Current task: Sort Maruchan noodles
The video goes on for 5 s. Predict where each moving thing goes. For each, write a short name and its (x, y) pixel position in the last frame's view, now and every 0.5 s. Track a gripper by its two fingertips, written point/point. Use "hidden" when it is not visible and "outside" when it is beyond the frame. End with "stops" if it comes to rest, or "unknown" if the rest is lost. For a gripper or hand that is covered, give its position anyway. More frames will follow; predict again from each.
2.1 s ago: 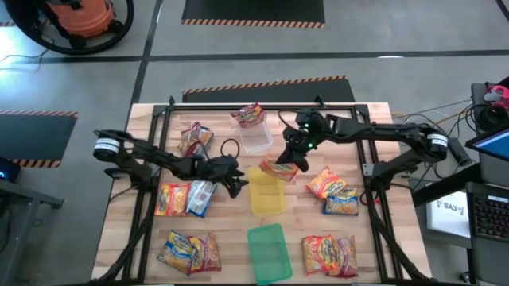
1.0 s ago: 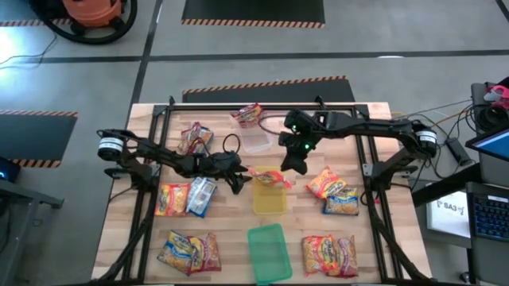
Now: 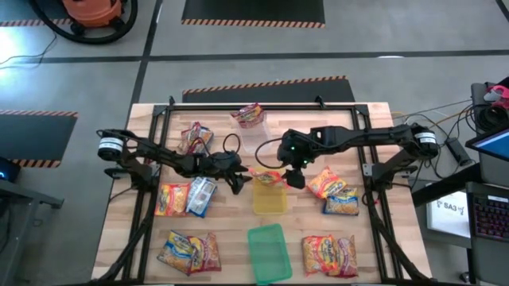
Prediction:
orange noodle packet: (269, 177) (268, 176) (268, 176) (268, 176) (269, 177) (268, 177) (267, 173) (266, 168) (266, 168) (268, 164) (270, 165)
yellow plastic container: (270, 190) (270, 190) (270, 190) (270, 190) (270, 190) (270, 190) (270, 189) (270, 186) (272, 184) (274, 180) (274, 179)
robot's left gripper: (249, 171)/(252, 178) (250, 171)/(253, 178) (250, 171)/(253, 178) (251, 171)/(254, 178) (251, 171)/(254, 178) (251, 171)/(254, 178) (251, 171)/(254, 178) (252, 172)/(254, 179) (258, 174)/(259, 182) (264, 181)/(264, 189) (269, 184)/(270, 192)
robot's right gripper: (282, 178)/(283, 167) (277, 180)/(278, 169) (274, 179)/(274, 168) (273, 178)/(274, 170) (272, 179)/(272, 175) (271, 182)/(271, 180) (268, 175)/(268, 174) (266, 168)/(266, 167) (268, 170)/(268, 170) (269, 166)/(269, 165) (273, 167)/(274, 160)

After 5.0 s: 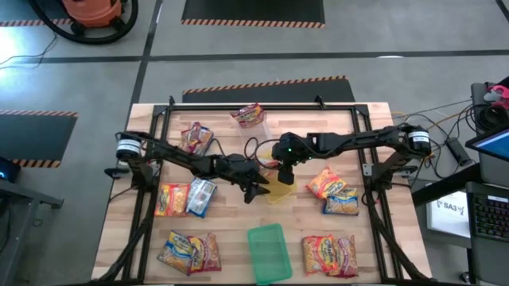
orange noodle packet: (270, 165) (270, 165) (271, 165) (271, 164) (272, 164) (272, 163) (272, 163) (273, 164) (280, 163) (281, 165) (276, 167)
yellow plastic container: (274, 179) (275, 178) (276, 178) (277, 177) (280, 172) (280, 170) (278, 170) (277, 169) (280, 168) (273, 170) (265, 172)
robot's left gripper: (269, 184)/(270, 192) (273, 181)/(275, 189) (273, 181)/(274, 189) (273, 188)/(273, 196) (272, 188)/(272, 196) (271, 189)/(271, 197) (271, 189)/(271, 197) (271, 189)/(271, 197) (258, 184)/(258, 193) (249, 182)/(250, 191) (248, 183)/(249, 192)
robot's right gripper: (273, 167)/(274, 160) (282, 168)/(284, 160) (286, 179)/(287, 174) (284, 183)/(285, 180) (280, 172)/(280, 168) (289, 172)/(289, 168) (299, 186)/(296, 179) (299, 186)/(296, 179) (294, 186)/(294, 186) (276, 192)/(276, 192) (268, 197)/(268, 197)

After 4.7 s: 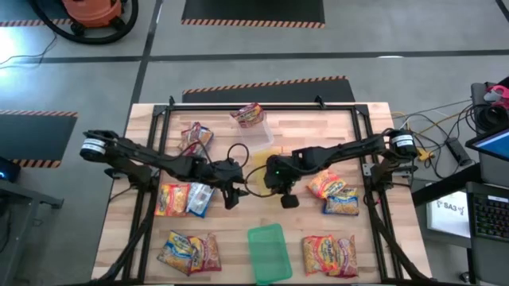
orange noodle packet: (278, 167) (274, 168) (274, 168) (270, 171) (268, 173) (267, 175) (265, 175) (264, 176) (265, 176) (267, 176) (272, 175)
yellow plastic container: (268, 172) (262, 172) (262, 172) (264, 176) (264, 178) stops
robot's left gripper: (247, 183)/(249, 192) (247, 183)/(248, 192) (253, 184)/(254, 194) (261, 189)/(260, 200) (264, 192)/(263, 202) (263, 194)/(262, 203) (262, 197)/(262, 201) stops
robot's right gripper: (272, 194)/(272, 194) (266, 197)/(266, 197) (268, 197)/(267, 191) (275, 171)/(278, 164) (276, 171)/(279, 163) (273, 173)/(276, 165) (270, 174)/(272, 168) (271, 173)/(271, 172) (272, 169)/(272, 169) (271, 167)/(271, 167) (271, 165)/(271, 165)

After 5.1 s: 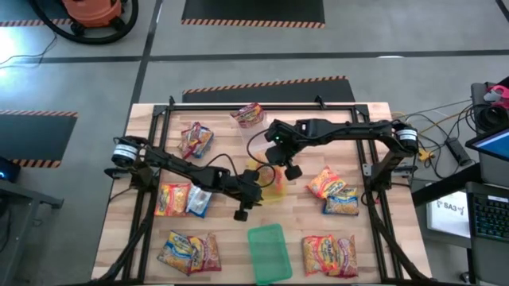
orange noodle packet: (273, 175) (273, 177) (274, 178) (274, 178) (273, 179) (271, 180) (269, 180) (267, 180) (265, 176) (263, 169) (261, 164)
robot's right gripper: (271, 165)/(271, 165) (271, 165)/(271, 164) (276, 161)/(276, 161) (277, 173)/(279, 167) (272, 175)/(274, 167) (264, 182)/(264, 174) (262, 184)/(262, 178) (263, 181)/(263, 179) (265, 176)/(265, 176) (268, 161)/(268, 161) (268, 162)/(268, 162)

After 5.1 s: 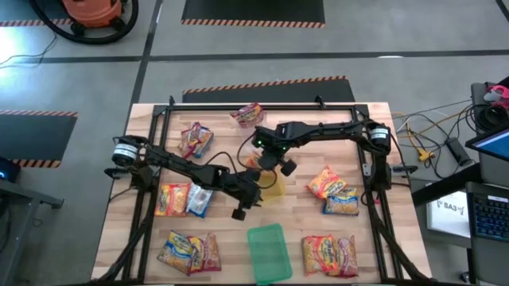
robot's left gripper: (262, 202)/(261, 206) (262, 202)/(261, 206) (262, 203)/(261, 207) (262, 201)/(261, 205) (245, 187)/(246, 192) (247, 184)/(248, 188) (225, 158)/(228, 162) (202, 141)/(206, 146) (202, 142)/(207, 147) (191, 141)/(196, 148) (188, 134)/(200, 145)
robot's right gripper: (268, 162)/(267, 161) (266, 160)/(263, 157) (272, 155)/(270, 150) (283, 185)/(282, 182) (301, 183)/(300, 179) (305, 180)/(306, 177) (311, 180)/(312, 177) stops

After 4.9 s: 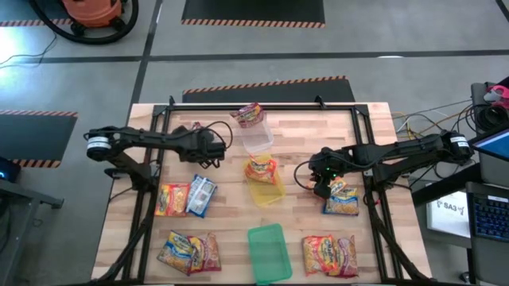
maroon noodle packet: (192, 139) (192, 138) (193, 137) hidden (220, 125) (223, 127) (227, 129) (232, 131) (245, 132) (251, 138) (255, 134)
robot's left gripper: (189, 138)/(200, 149) (192, 138)/(201, 144) (198, 139)/(200, 140) (207, 133)/(207, 133) (222, 127)/(222, 127) (230, 131)/(231, 131) (228, 130)/(228, 130) (233, 135)/(233, 136) (245, 134)/(245, 135) (246, 139)/(246, 139) (251, 135)/(251, 135)
robot's right gripper: (310, 180)/(311, 176) (310, 180)/(311, 177) (310, 180)/(311, 176) (310, 180)/(311, 176) (310, 179)/(311, 176) (298, 175)/(298, 172) (289, 172)/(290, 169) (284, 162)/(285, 160) (284, 158)/(284, 156) (287, 156)/(287, 154) (291, 160)/(291, 158)

